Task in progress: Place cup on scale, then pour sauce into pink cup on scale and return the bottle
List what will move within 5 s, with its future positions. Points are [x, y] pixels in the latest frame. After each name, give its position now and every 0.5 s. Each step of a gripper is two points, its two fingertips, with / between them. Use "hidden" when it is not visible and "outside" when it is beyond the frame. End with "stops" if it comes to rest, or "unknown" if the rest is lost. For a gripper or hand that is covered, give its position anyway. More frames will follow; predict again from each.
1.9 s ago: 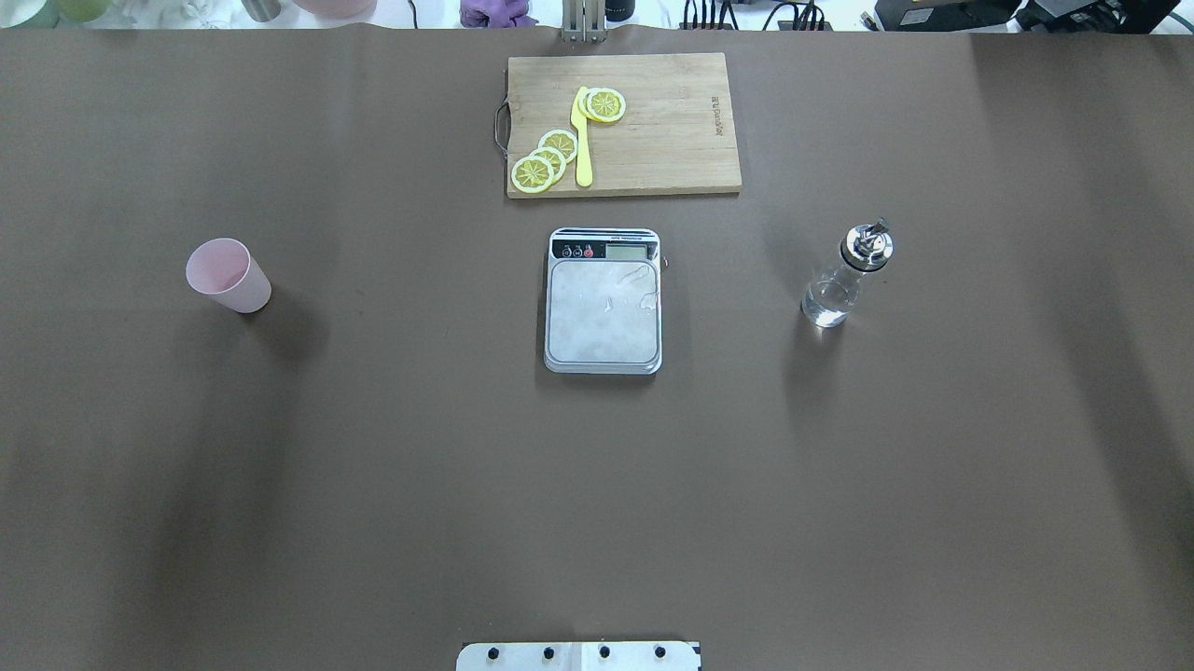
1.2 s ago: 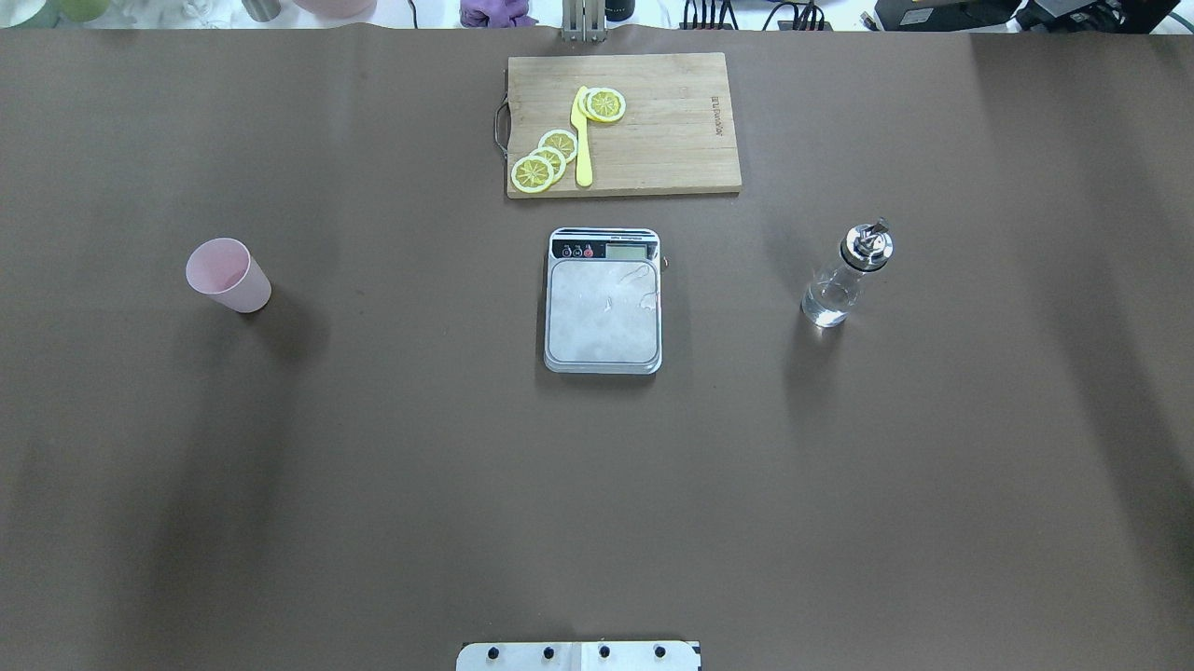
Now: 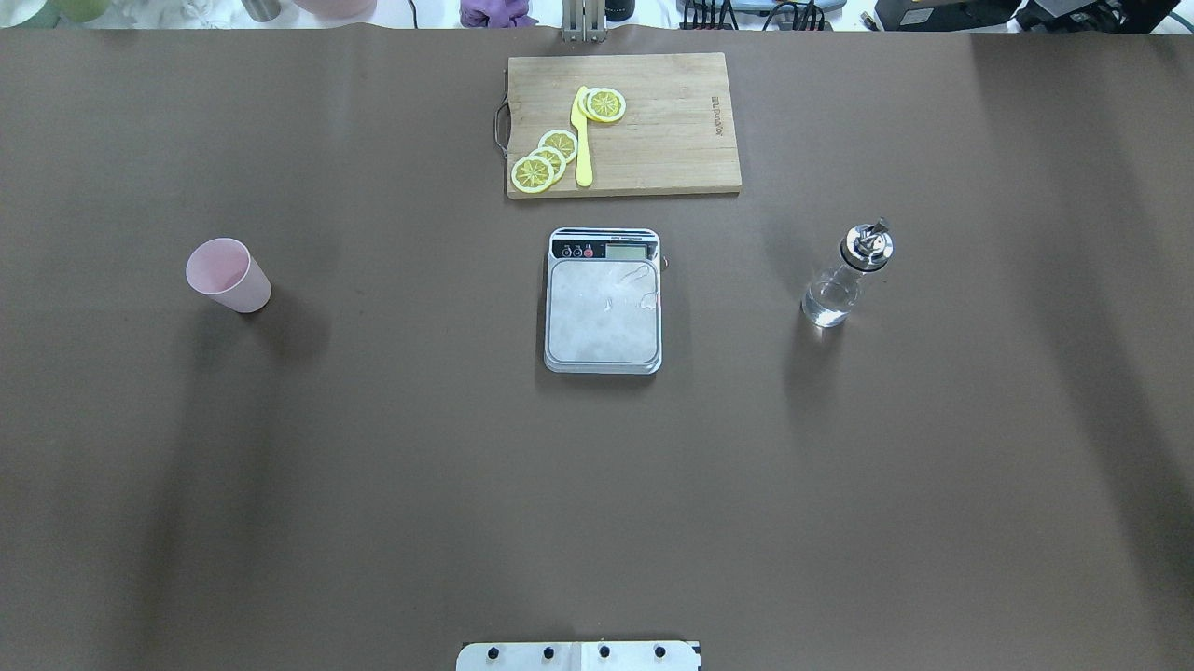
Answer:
robot's left gripper: outside outside outside outside outside outside outside/[72, 199] [133, 248]/[197, 238] [172, 266]/[229, 256] [187, 271]/[222, 265] [192, 285]/[201, 283]

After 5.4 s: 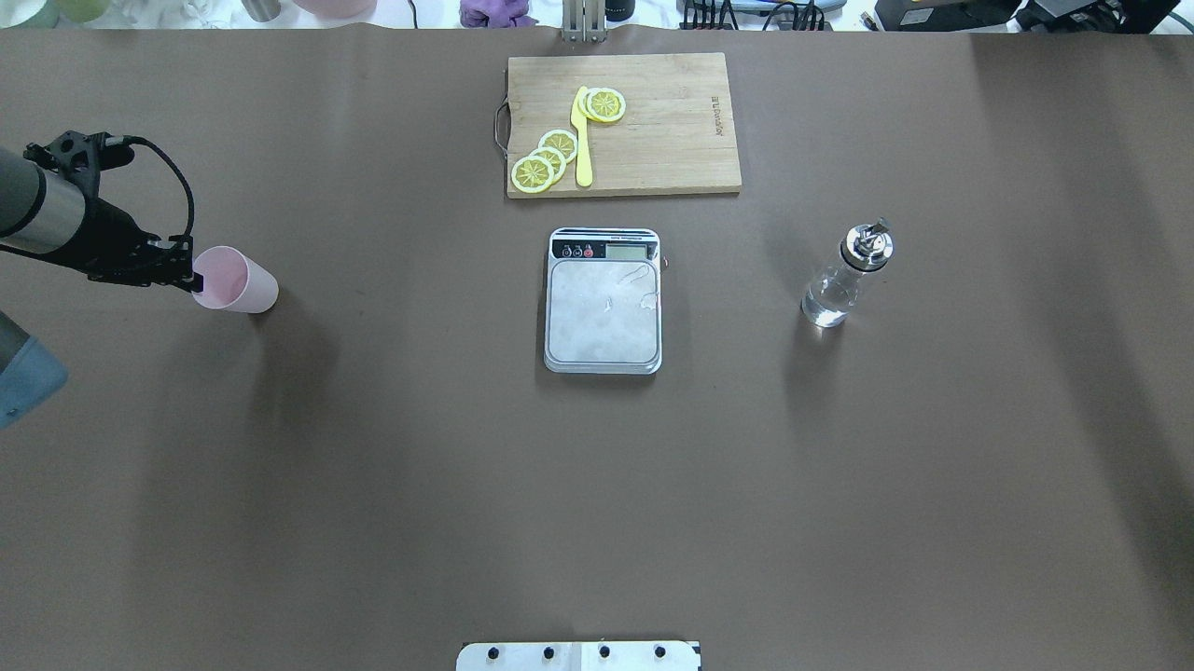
pink plastic cup: [235, 280] [261, 266] [358, 212] [444, 224] [529, 239] [587, 264] [599, 281] stops
robot's left gripper: [197, 284]/[199, 284] [221, 271]/[223, 271] [320, 217]/[323, 217] [426, 235]/[428, 234] [501, 248]/[503, 247] [557, 279]/[559, 278] [568, 295]/[570, 294] [570, 297]/[573, 296] [539, 298]/[601, 268] [464, 281]/[536, 248] [404, 255]/[479, 225]
robot's right gripper: outside outside outside outside [1144, 203]/outside [1073, 250]/[1141, 221] [1030, 263]/[1098, 232] [1004, 265]/[1070, 235] [1000, 264]/[1066, 233] [929, 305]/[994, 273] [875, 350]/[943, 317]

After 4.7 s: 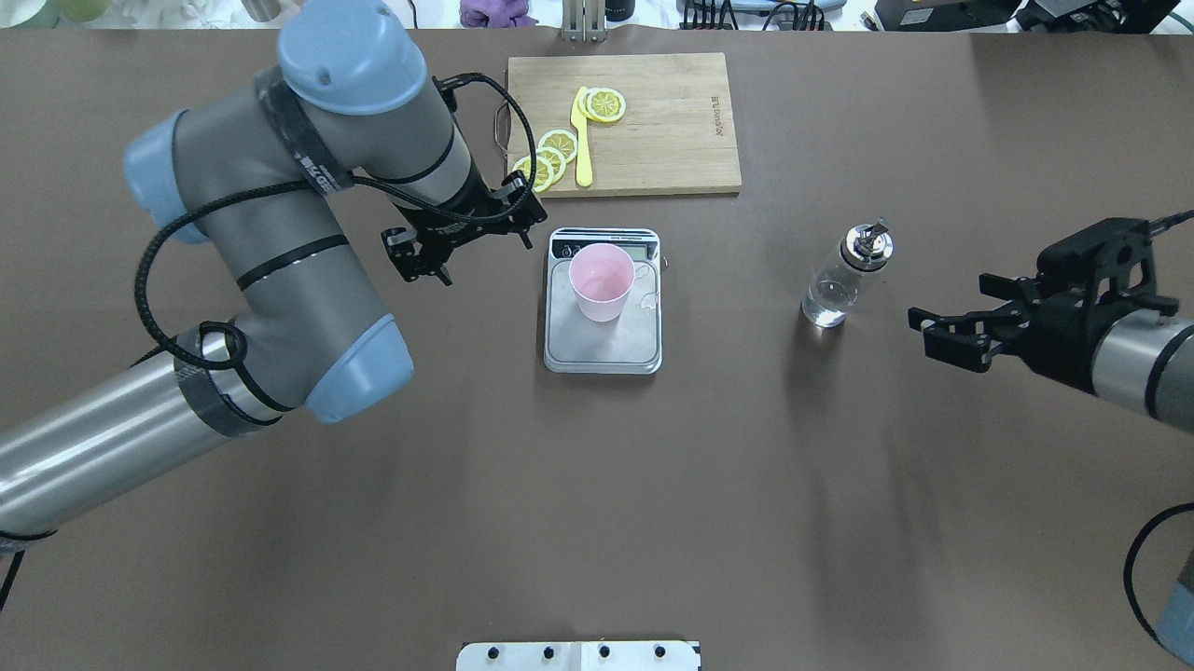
clear glass bottle with metal spout: [845, 278] [845, 278] [845, 278] [845, 278] [845, 278] [845, 278] [849, 277] [855, 275] [857, 260] [854, 213] [839, 168]
robot's left gripper: [439, 270]/[512, 237] [384, 254]/[460, 226] [363, 249]/[440, 224] [361, 246]/[437, 222] [308, 229]/[386, 215] [202, 192]/[283, 193] [178, 183]/[261, 186] [175, 180]/[258, 184] [177, 180]/[259, 184] [175, 182]/[258, 185] [162, 175]/[245, 177]
robot's right gripper: [897, 330]/[963, 298] [871, 354]/[939, 321] [835, 341]/[898, 310] [827, 323]/[891, 291] [838, 307]/[903, 274] [825, 289]/[889, 257] [813, 277]/[876, 247] [810, 276]/[867, 250] [822, 276]/[864, 256] [820, 229]/[862, 209] [797, 181]/[847, 158]

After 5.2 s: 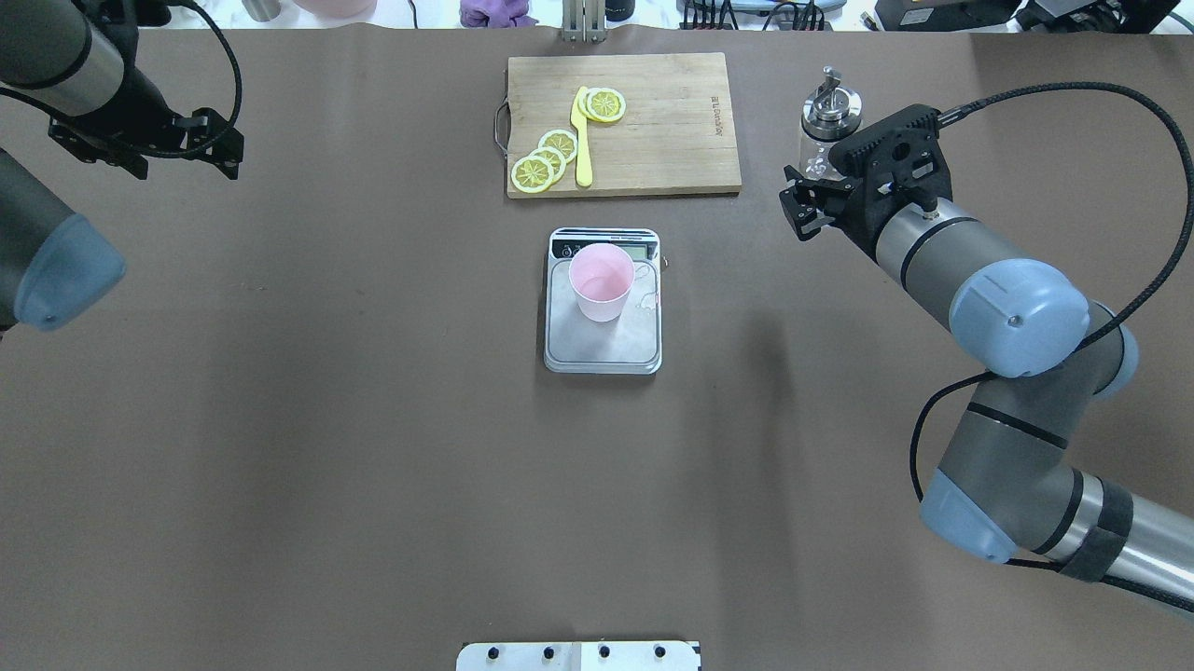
clear glass bottle with metal spout: [823, 149] [812, 165] [799, 182] [787, 204] [784, 221] [770, 235] [750, 245] [740, 249] [739, 244] [735, 231] [733, 221]
robot's left gripper: [148, 170]/[232, 172] [128, 173]/[213, 173] [125, 177]/[210, 177] [123, 184]/[207, 183] [121, 187]/[204, 186] [118, 190]/[201, 189] [114, 190]/[197, 190] stops
robot's right gripper: [791, 172]/[843, 145] [788, 181]/[837, 146] [774, 201]/[818, 162] [767, 221]/[804, 180] [776, 228]/[804, 185] [773, 239]/[794, 198] [749, 252]/[764, 213] [746, 253]/[754, 214] [745, 246]/[751, 207] [742, 233]/[744, 194] [743, 225]/[739, 186]

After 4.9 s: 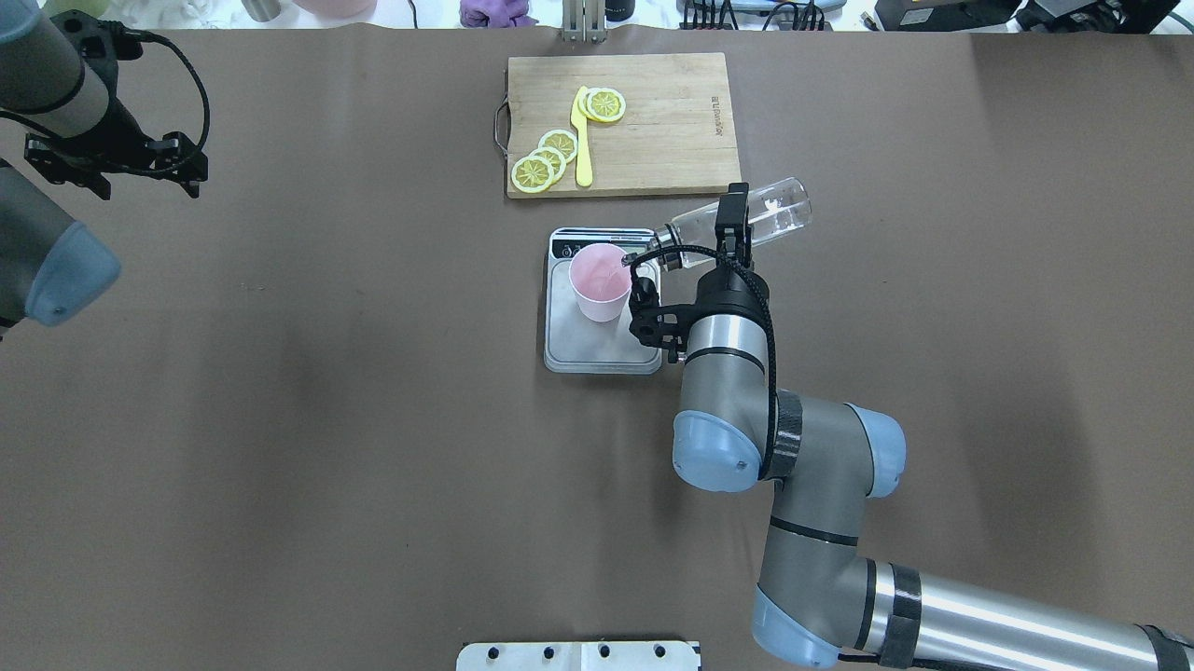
clear glass bottle with metal spout: [733, 222] [733, 215] [725, 215] [726, 219] [748, 215] [771, 214] [796, 216] [824, 208] [829, 217] [834, 226] [839, 237]
robot's right gripper: [742, 226]/[739, 187] [745, 219]/[738, 179] [735, 218]/[736, 178] [725, 222]/[738, 181] [741, 216]/[769, 177] [750, 213]/[795, 182] [772, 216]/[822, 193] [792, 212]/[842, 200] [806, 223]/[854, 211] [811, 235]/[858, 224] [809, 242]/[856, 232]

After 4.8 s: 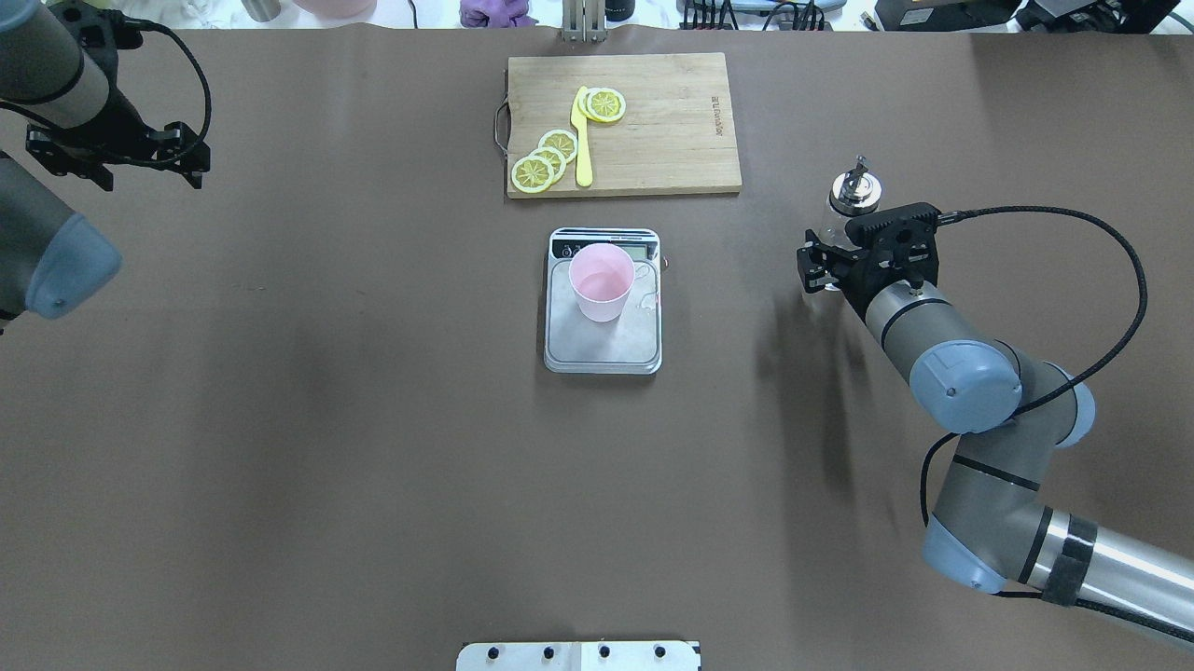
clear glass bottle with metal spout: [838, 231] [840, 247] [844, 258] stops
robot's left gripper: [111, 182]/[193, 181] [110, 182]/[193, 181] [111, 182]/[194, 181] [112, 181]/[195, 181] [110, 178]/[193, 177] [55, 148]/[142, 149] outside outside outside outside outside
robot's right gripper: [810, 240]/[857, 230] [808, 246]/[858, 236] [799, 254]/[866, 240] [835, 297]/[904, 280] [883, 327]/[957, 306] [967, 289]/[1038, 265] [1121, 264]/[1181, 236] outside outside outside outside

